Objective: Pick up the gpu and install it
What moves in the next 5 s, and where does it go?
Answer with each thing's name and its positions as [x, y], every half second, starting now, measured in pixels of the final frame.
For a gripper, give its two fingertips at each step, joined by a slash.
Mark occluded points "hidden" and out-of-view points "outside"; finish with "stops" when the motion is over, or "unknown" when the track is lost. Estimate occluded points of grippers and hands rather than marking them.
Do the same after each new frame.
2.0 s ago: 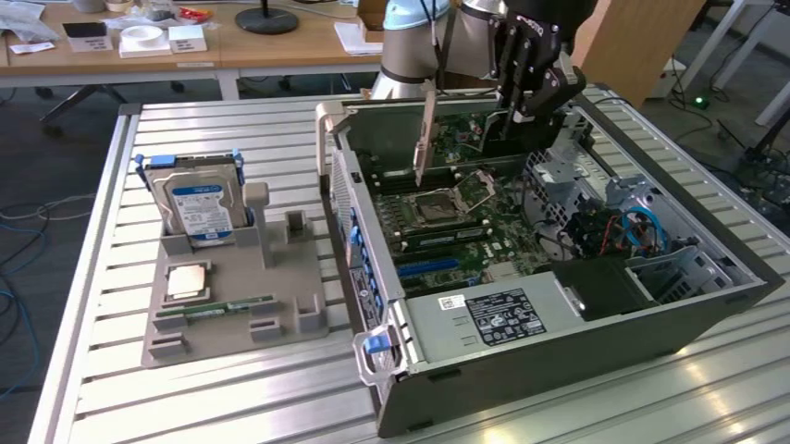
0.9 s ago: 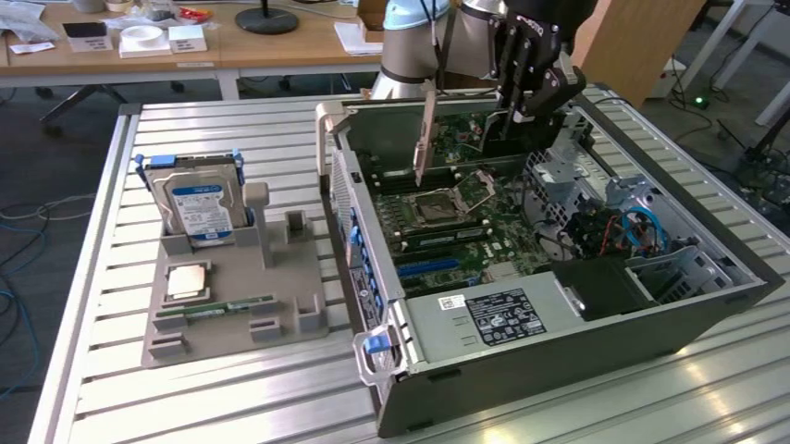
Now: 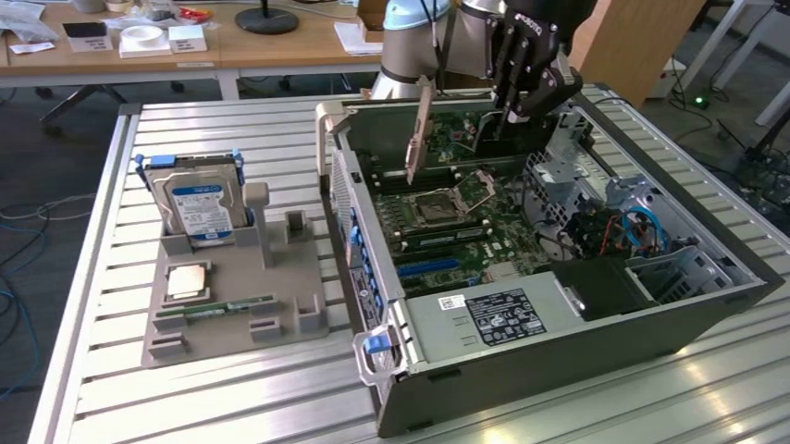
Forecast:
graphics card with metal bracket: [481, 134] [481, 134] [480, 134] [479, 133] [478, 137] [476, 143] [476, 146] [475, 149] [474, 152] [473, 155] [472, 160]
gripper: [426, 128]/[433, 139] [426, 128]/[433, 139] [426, 128]/[433, 139] [424, 126]/[431, 137] [423, 130]/[430, 141] [422, 136]/[429, 147] [422, 138]/[429, 149] [421, 139]/[428, 150] [420, 144]/[427, 155] stops

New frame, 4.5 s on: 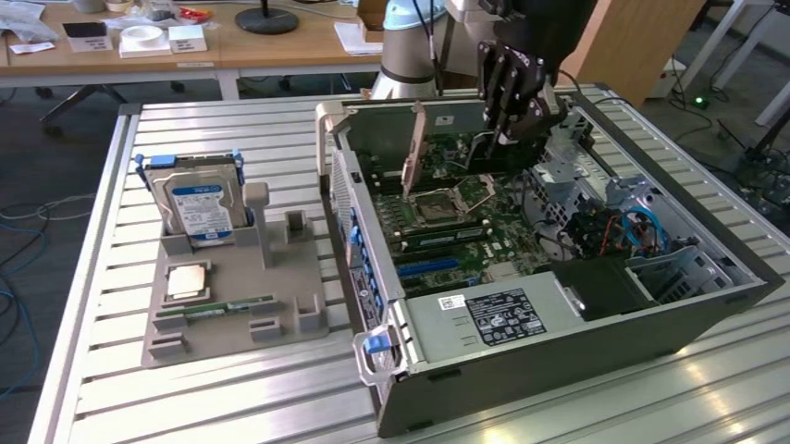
graphics card with metal bracket: [473, 155] [472, 160] [470, 164] [469, 167] [469, 169] [468, 171] [467, 174] [467, 178] [466, 182] [465, 186] [464, 190]
gripper: [419, 146]/[426, 157] [419, 150]/[425, 160] [417, 155]/[424, 166] [417, 159]/[423, 170] [416, 160]/[423, 170] [416, 160]/[422, 171] [414, 165]/[421, 176] [414, 168]/[420, 178] [413, 173]/[419, 183] [413, 176]/[419, 186] [412, 179]/[418, 190]

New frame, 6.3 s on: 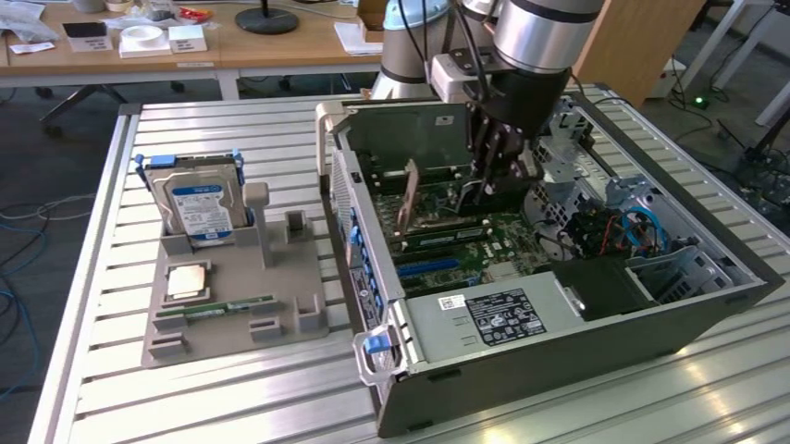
graphics card with metal bracket: [462, 201] [461, 205] [460, 206] [460, 206] [460, 206] [459, 209] [459, 211] [458, 215] [457, 220] stops
gripper: [412, 191]/[418, 202] [411, 197]/[417, 207] [411, 197]/[417, 208] [411, 197]/[417, 208] [411, 197]/[417, 208] [410, 200]/[416, 210] [410, 202]/[416, 212] [409, 204]/[415, 214] [407, 213]/[412, 223] stops

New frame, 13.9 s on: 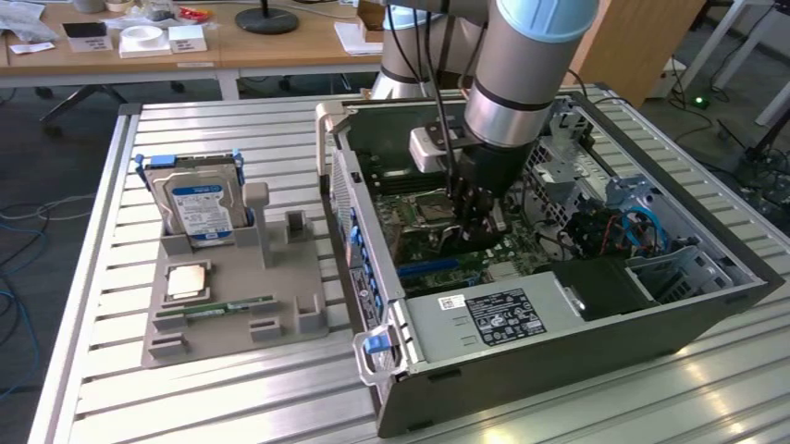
graphics card with metal bracket: [443, 242] [442, 242] [440, 243] [438, 244] [436, 245] [435, 246] [434, 247] [433, 247] stops
gripper: [396, 233]/[401, 244] [395, 234]/[400, 245] [392, 235]/[397, 245] [390, 236]/[396, 246] [389, 237]/[394, 248] [388, 238]/[393, 249] [386, 240]/[391, 250] stops

